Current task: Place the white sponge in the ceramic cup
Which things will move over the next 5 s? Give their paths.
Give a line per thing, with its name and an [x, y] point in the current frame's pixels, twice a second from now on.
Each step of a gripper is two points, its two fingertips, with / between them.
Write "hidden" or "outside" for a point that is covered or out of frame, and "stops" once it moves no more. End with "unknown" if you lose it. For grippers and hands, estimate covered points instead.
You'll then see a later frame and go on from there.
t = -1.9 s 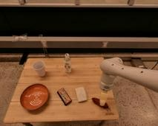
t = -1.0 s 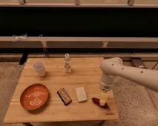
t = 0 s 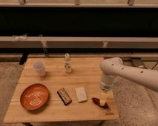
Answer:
white sponge: [81, 94] [81, 94] [81, 94] [81, 94] [81, 94] [81, 94] [85, 93] [84, 93] [85, 92] [89, 86] [88, 75]
robot's right gripper: [102, 104]/[100, 89] [99, 101]/[100, 87] [89, 95]/[95, 84] [77, 93]/[87, 86] [74, 96]/[85, 88] [72, 99]/[84, 90] [73, 99]/[85, 91] [77, 98]/[83, 93] [80, 95]/[81, 94] [85, 85]/[86, 85] [86, 73]/[87, 72]

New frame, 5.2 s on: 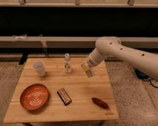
white sponge: [88, 70] [87, 65] [86, 64] [78, 63] [62, 60] [49, 60] [42, 60] [40, 61] [38, 60] [36, 60] [34, 60]
robot's right gripper: [84, 68]/[85, 68] [83, 63]/[83, 62] [82, 63]/[83, 62] [74, 61]/[74, 60] [57, 59]/[58, 58] [45, 59]/[45, 58] [36, 60]/[36, 59] [36, 61]/[36, 60] [36, 61]/[36, 60] [30, 59]/[30, 57] [29, 60]/[29, 59]

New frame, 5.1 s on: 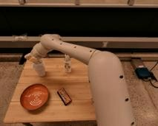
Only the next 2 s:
white sponge: [33, 60] [33, 60] [34, 62] [36, 64] [38, 65]
robot's right gripper: [29, 60]/[29, 59] [29, 60]/[29, 59] [28, 64]/[28, 59] [28, 70]/[29, 56] [28, 71]/[30, 56]

